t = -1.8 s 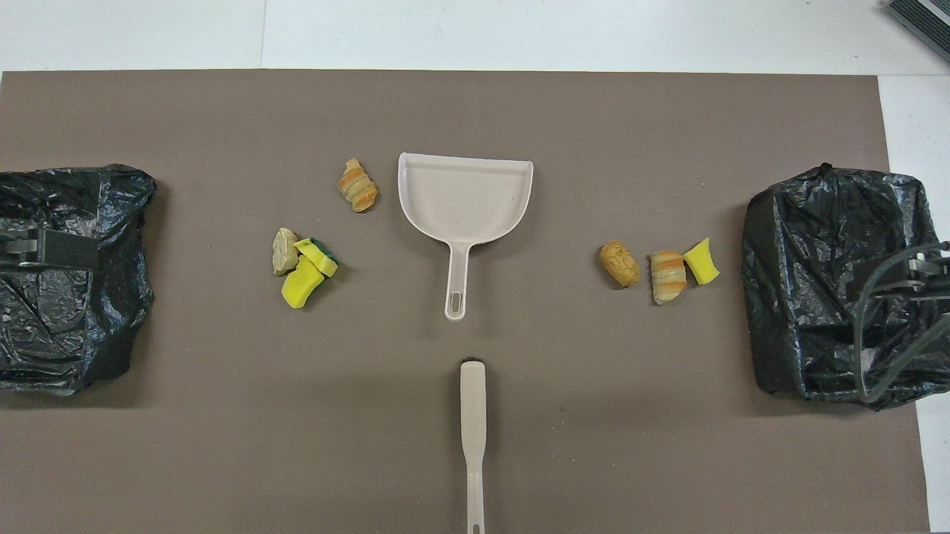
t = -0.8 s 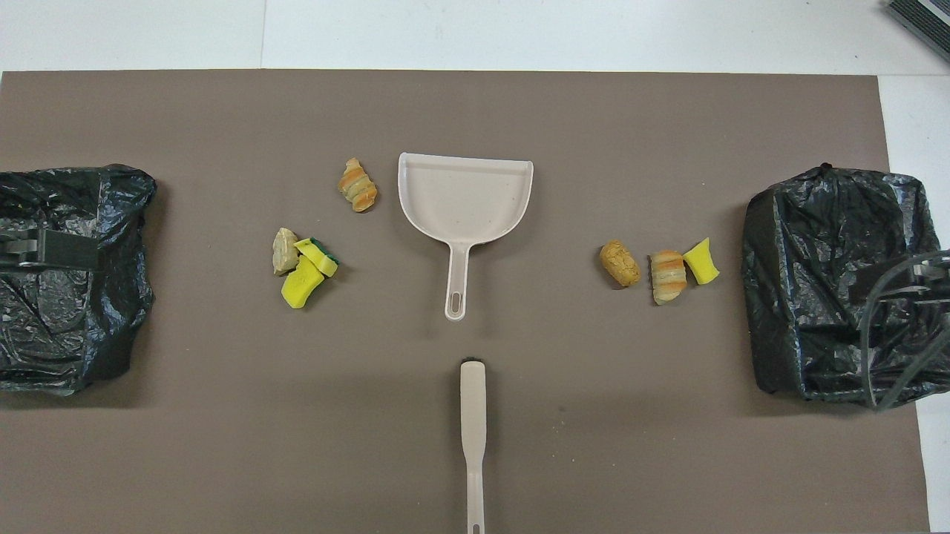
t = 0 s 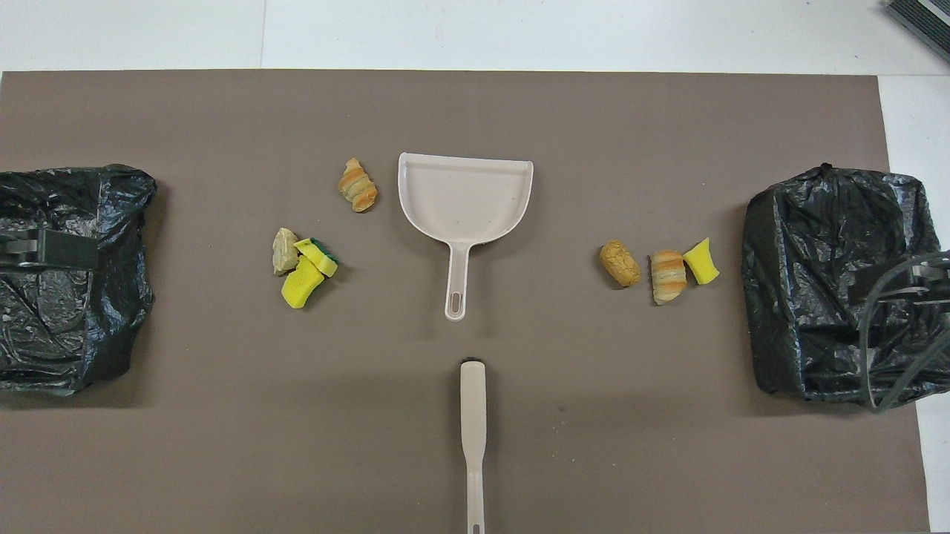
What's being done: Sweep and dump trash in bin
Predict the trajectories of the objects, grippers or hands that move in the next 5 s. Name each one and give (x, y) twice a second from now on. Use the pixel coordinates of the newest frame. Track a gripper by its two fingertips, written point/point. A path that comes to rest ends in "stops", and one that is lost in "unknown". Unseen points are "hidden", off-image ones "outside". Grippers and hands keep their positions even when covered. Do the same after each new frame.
robot's right gripper: (942, 300)/(856, 295) (942, 300)/(856, 295) (941, 300)/(855, 295) (941, 300)/(855, 295) (938, 300)/(852, 295) (894, 290)/(810, 292) (743, 262)/(669, 260) (595, 239)/(530, 230) (524, 226)/(464, 219) (490, 242)/(434, 240) (481, 258)/(448, 256)

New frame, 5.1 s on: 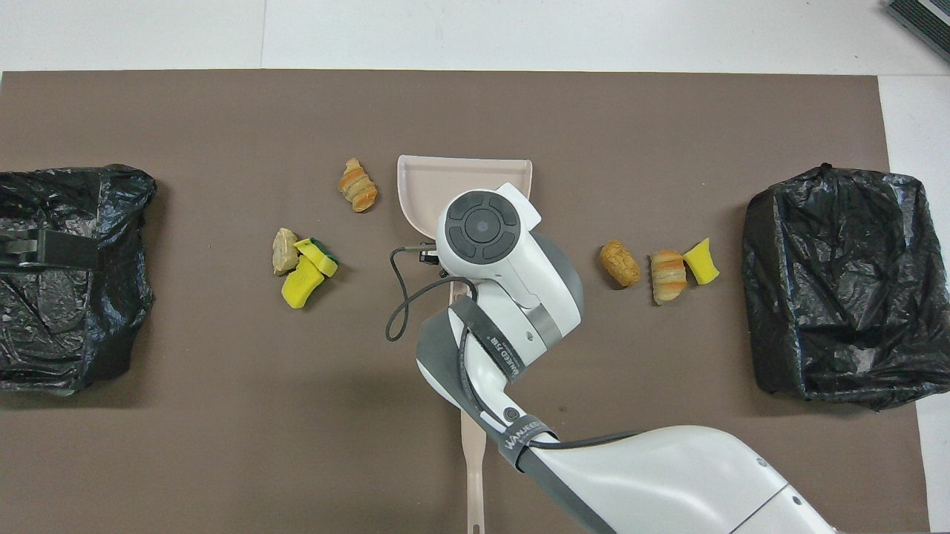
beige dustpan: (465, 211) (463, 212) (463, 212) (466, 217) (470, 214) (509, 191) (549, 183) (564, 204) (566, 223) (563, 244) (560, 261)
robot's left gripper: (90, 258)/outside (90, 258)/outside (90, 258)/outside (90, 258)/outside (90, 258)/outside (90, 258)/outside (92, 262)/outside (179, 285)/(90, 291) (378, 375)/(302, 381) (470, 463)/(407, 462) (500, 482)/(444, 476)
robot's right gripper: (481, 259)/(449, 258) (486, 267)/(453, 266) (483, 283)/(451, 283) (477, 296)/(458, 296) (480, 293)/(461, 294) (555, 261)/(534, 266) (633, 242)/(617, 256) (670, 231)/(662, 251) (675, 222)/(672, 243) (661, 240)/(660, 260) (657, 250)/(657, 270)

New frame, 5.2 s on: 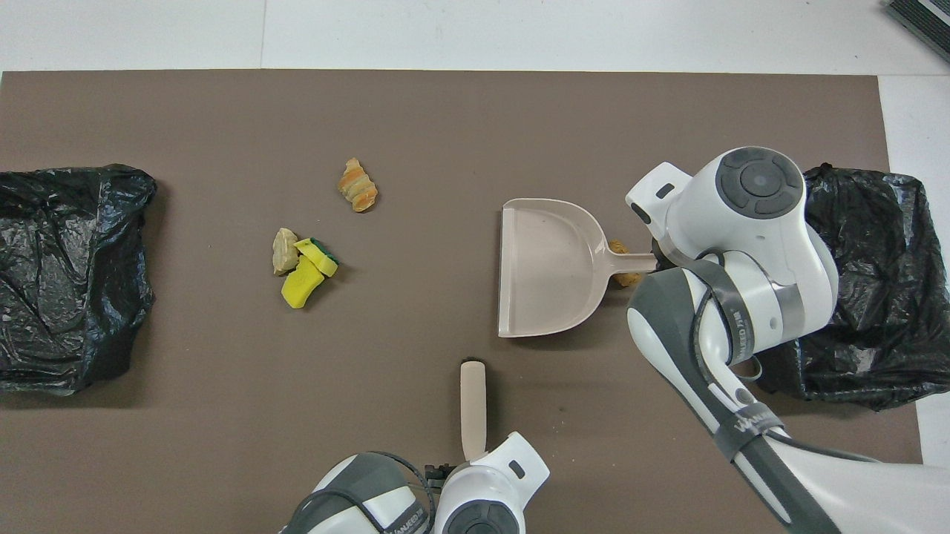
beige dustpan: (560, 267) (560, 267) (560, 267) (555, 270) (543, 276) (531, 277) (520, 284) (508, 285) stops
beige hand brush: (473, 446) (473, 446) (466, 445) (422, 419) (324, 353) (241, 277) (239, 281) (289, 300) (370, 317) (416, 327) (361, 271)
pale bread piece: (285, 251) (285, 251) (285, 251) (285, 251) (285, 251) (285, 251) (287, 250) (314, 251) (396, 265) (458, 283) (467, 288)
yellow sponge piece: (301, 283) (301, 283) (301, 283) (301, 283) (301, 283) (301, 283) (303, 283) (328, 285) (409, 299) (472, 317) (482, 324)
yellow and green sponge piece: (316, 257) (316, 257) (316, 257) (316, 257) (316, 257) (316, 257) (318, 256) (344, 258) (426, 274) (489, 293) (500, 299)
robot's left gripper: (505, 474)/(449, 469) (500, 477)/(445, 472) (469, 483)/(454, 482) (450, 469)/(434, 468) (331, 387)/(313, 388) (226, 299)/(209, 301) (238, 321)/(222, 323) (300, 327)/(285, 330) (384, 344)/(369, 345) (444, 374)/(428, 374) (387, 315)/(370, 316)
robot's right gripper: (656, 252)/(656, 272) (656, 252)/(657, 272) (657, 253)/(657, 272) (656, 253)/(656, 272) (633, 251)/(635, 271) (621, 250)/(624, 270) (614, 255)/(617, 274) (599, 270)/(600, 290) stops

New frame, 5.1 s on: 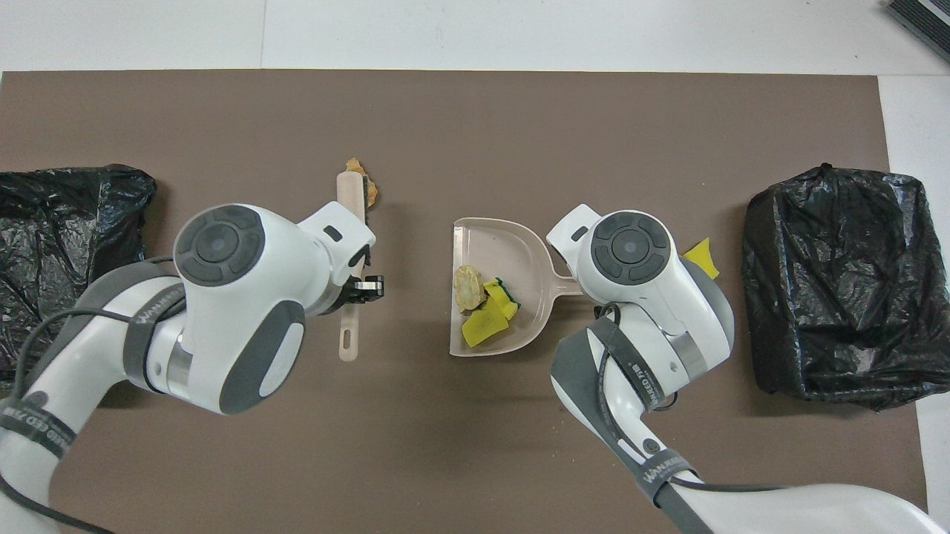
beige dustpan: (508, 285) (508, 285) (508, 285) (508, 285) (508, 285) (532, 273) (581, 258) (682, 240) (807, 251) (905, 262) (934, 268)
beige hand brush: (350, 260) (293, 214) (319, 215) (384, 263) (437, 312) (405, 314) (392, 359) (438, 394) (450, 399) stops
striped croissant piece: (358, 185) (358, 185) (359, 185) (424, 224) (480, 266) (502, 254) (546, 237) (638, 219) (765, 228) (866, 238) (892, 243)
pale bread piece: (469, 289) (469, 289) (469, 289) (475, 291) (495, 297) (518, 283) (567, 268) (666, 251) (795, 263) (896, 275) (916, 281)
yellow sponge piece: (484, 325) (484, 325) (484, 325) (486, 326) (494, 331) (516, 318) (568, 305) (666, 294) (794, 307) (893, 320) (914, 325)
yellow and green sponge piece: (502, 300) (502, 300) (502, 300) (508, 302) (525, 309) (549, 298) (603, 284) (708, 271) (840, 284) (922, 294) hidden
robot's left gripper: (361, 294)/(345, 295) (291, 246)/(275, 244) (317, 247)/(303, 243) (376, 293)/(362, 289) (437, 346)/(422, 343) (418, 331)/(401, 330) (390, 391)/(371, 393) (449, 424)/(432, 425) (466, 429)/(450, 431) (465, 429)/(450, 430) (476, 407)/(427, 414)
robot's right gripper: (600, 274)/(600, 293) (600, 275)/(600, 294) (600, 275)/(600, 294) (600, 275)/(600, 294) (601, 276)/(601, 294) (621, 267)/(620, 286) (679, 247)/(679, 267) (807, 226)/(807, 249) (946, 248)/(945, 272) outside outside

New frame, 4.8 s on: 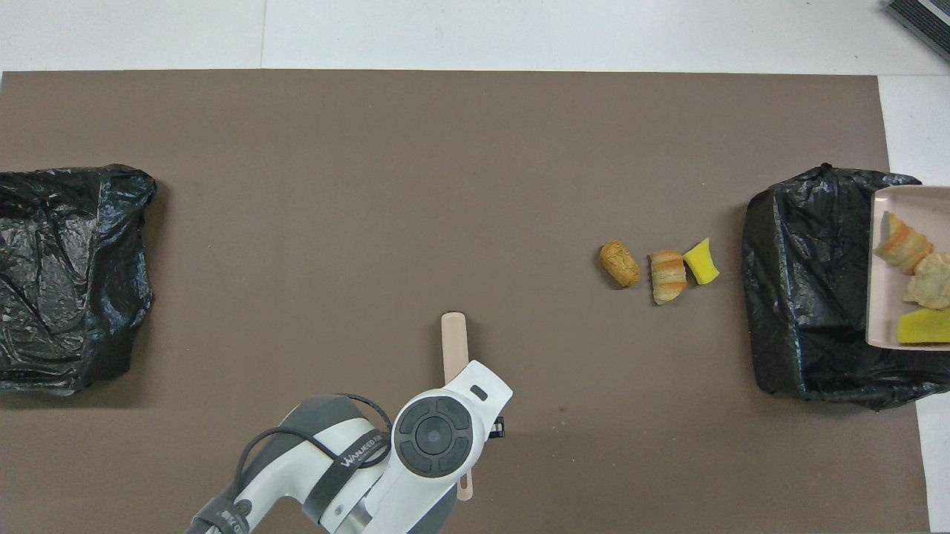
beige dustpan: (938, 268) (926, 267) (933, 264) (939, 256) (941, 246) (941, 248) (903, 246) (830, 216) (735, 188) (622, 174) (519, 169)
striped croissant piece: (904, 243) (872, 242) (811, 246) (803, 248) (803, 248) (803, 248) (803, 248) (803, 248) (803, 248) hidden (803, 248)
pale bread piece: (931, 280) (892, 282) (827, 289) (813, 294) (813, 294) (813, 294) (813, 294) (813, 294) (813, 294) hidden (813, 294)
yellow sponge piece: (926, 326) (894, 323) (898, 319) (889, 313) (871, 305) (881, 302) hidden (883, 301) hidden hidden (883, 301)
yellow and green sponge piece: hidden (937, 303) (938, 299) (924, 294) (889, 286) (861, 276) hidden hidden (857, 274) hidden (857, 274)
robot's left gripper: (473, 425)/(441, 428) (445, 352)/(390, 367) (349, 335)/(288, 346) (247, 317)/(185, 323) (151, 304)/(73, 308) (98, 300)/(12, 307) (93, 302)/(4, 310) (96, 300)/(7, 313) (91, 299)/(2, 313) (92, 301)/(2, 314) (84, 300)/outside
robot's right gripper: outside outside outside outside outside outside outside outside/(942, 300) (811, 287)/(788, 295) (650, 269)/(628, 271) (527, 247)/(507, 246)

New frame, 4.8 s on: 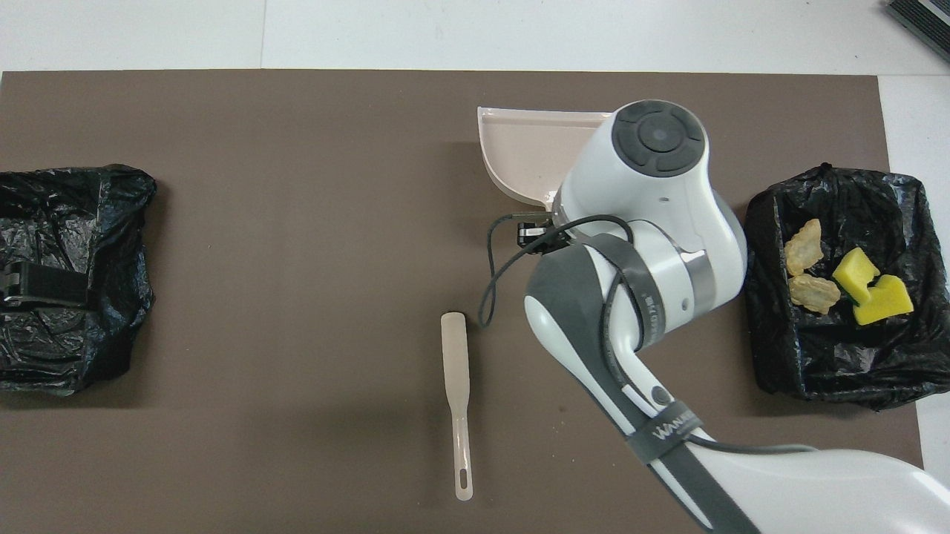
beige dustpan: (546, 166) (474, 175) (463, 187) stops
beige hand brush: (457, 400) (457, 400) (457, 400) (457, 400) (457, 400) (457, 400) (457, 400) (457, 400) (457, 400) (461, 401) (498, 404)
robot's left gripper: (84, 300)/outside (84, 301)/outside (86, 304)/outside (89, 304)/outside (91, 302)/(2, 316) (128, 237)/(45, 253) (273, 191)/(205, 211) (397, 220)/(334, 235) (468, 250)/(411, 258) (491, 257)/(437, 262) (477, 259)/(452, 261)
robot's right gripper: (568, 253)/(547, 252) (487, 255)/(468, 254) (487, 255)/(450, 254) (517, 241)/(461, 237) (536, 312)/(477, 308) (518, 402)/(458, 398) (504, 445)/(450, 442) (490, 460)/(448, 457) (478, 454)/(448, 453) (466, 450)/(451, 450) (501, 461)/(485, 460)

